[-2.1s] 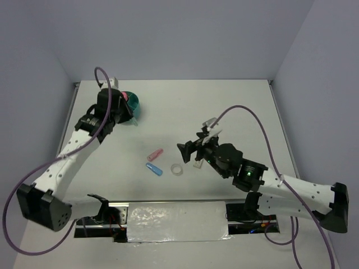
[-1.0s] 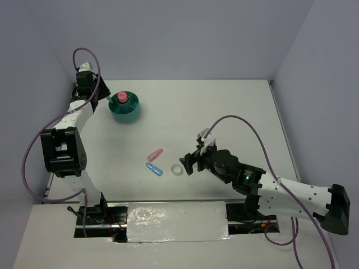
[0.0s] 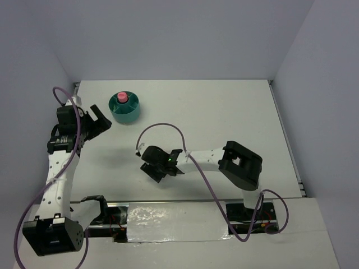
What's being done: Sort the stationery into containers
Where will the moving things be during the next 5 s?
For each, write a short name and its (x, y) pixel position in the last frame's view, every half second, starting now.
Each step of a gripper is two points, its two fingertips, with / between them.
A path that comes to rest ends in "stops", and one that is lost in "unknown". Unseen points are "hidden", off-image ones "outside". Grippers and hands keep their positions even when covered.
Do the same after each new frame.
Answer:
blue translucent highlighter: hidden (140, 184) (136, 161) (134, 154) (125, 141) (98, 102) (106, 92) (113, 103) hidden hidden hidden
robot's left gripper: (93, 132)/(110, 122) (98, 140)/(114, 132) (121, 142)/(132, 139) (127, 146)/(135, 144) (126, 137)/(128, 137) (94, 94)/(96, 93) (103, 89)/(105, 87) (100, 98)/(114, 90) (83, 91)/(100, 79) (91, 142)/(109, 134) (89, 140)/(107, 132)
robot's right gripper: (155, 177)/(162, 167) (144, 187)/(147, 182) (140, 167)/(144, 162) (135, 159)/(139, 153) (130, 158)/(144, 141) (162, 162)/(176, 147) (164, 163)/(177, 147) (163, 164)/(176, 149) (150, 146)/(169, 141) (152, 147)/(165, 149) (152, 154)/(162, 156)

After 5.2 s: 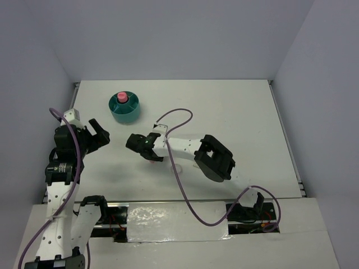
pink translucent highlighter: (155, 156) hidden hidden (141, 166) (138, 162) (120, 135) (107, 105) (111, 101) (114, 106) stops
robot's left gripper: (89, 140)/(107, 132) (89, 141)/(108, 133) (122, 154)/(135, 148) (130, 158)/(140, 152) (138, 155)/(139, 154) (115, 133)/(118, 131) (99, 95)/(102, 93) (104, 94)/(109, 91) (99, 105)/(113, 96) (90, 112)/(107, 103) (97, 138)/(116, 133)
robot's right gripper: (152, 155)/(161, 156) (153, 159)/(158, 159) (152, 171)/(157, 168) (140, 169)/(144, 165) (134, 163)/(138, 158) (147, 162)/(159, 150) (170, 167)/(182, 155) (179, 167)/(190, 155) (178, 163)/(193, 153) (187, 154)/(204, 155) (192, 159)/(201, 160)

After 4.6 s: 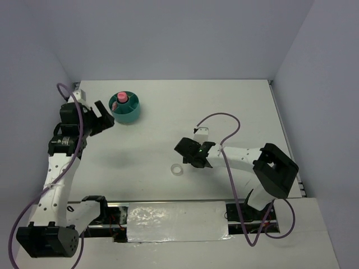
small white eraser: hidden hidden hidden (143, 103) (136, 99) (133, 99) (133, 102) stops
robot's left gripper: (94, 125)/(113, 118) (97, 138)/(116, 132) (92, 136)/(111, 130) (93, 137)/(112, 131) (93, 137)/(112, 131) (94, 137)/(113, 131) (94, 137)/(113, 131) (94, 137)/(112, 131) (94, 137)/(113, 131) (98, 138)/(117, 133) (107, 138)/(124, 133)
robot's right gripper: (190, 157)/(205, 158) (194, 159)/(199, 160) (155, 120)/(161, 120) (140, 97)/(144, 96) (131, 91)/(134, 91) (129, 94)/(132, 95) (127, 95)/(134, 95) (147, 97)/(158, 95) (185, 156)/(189, 155) (178, 163)/(181, 162) (179, 168)/(180, 168)

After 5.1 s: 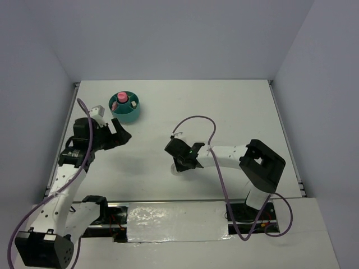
clear tape roll: (177, 169) (178, 159) (175, 151) (141, 121) (124, 115) (124, 113) hidden (125, 113) stops
robot's left gripper: (115, 140)/(131, 135) (165, 152)/(178, 151) (174, 148)/(177, 148) (128, 112)/(131, 110) (116, 114)/(117, 110) (118, 114)/(119, 110) (119, 116)/(120, 108) (117, 119)/(120, 102) (105, 105)/(122, 94) (94, 141)/(115, 138) (92, 141)/(113, 137)
robot's right gripper: (180, 167)/(181, 167) (180, 150)/(181, 150) (177, 151)/(191, 152) (190, 150)/(208, 152) (192, 158)/(210, 159) (187, 159)/(204, 157) (186, 160)/(203, 158) (187, 160)/(204, 157) (205, 136)/(225, 134) (236, 137)/(257, 136) (237, 144)/(258, 143)

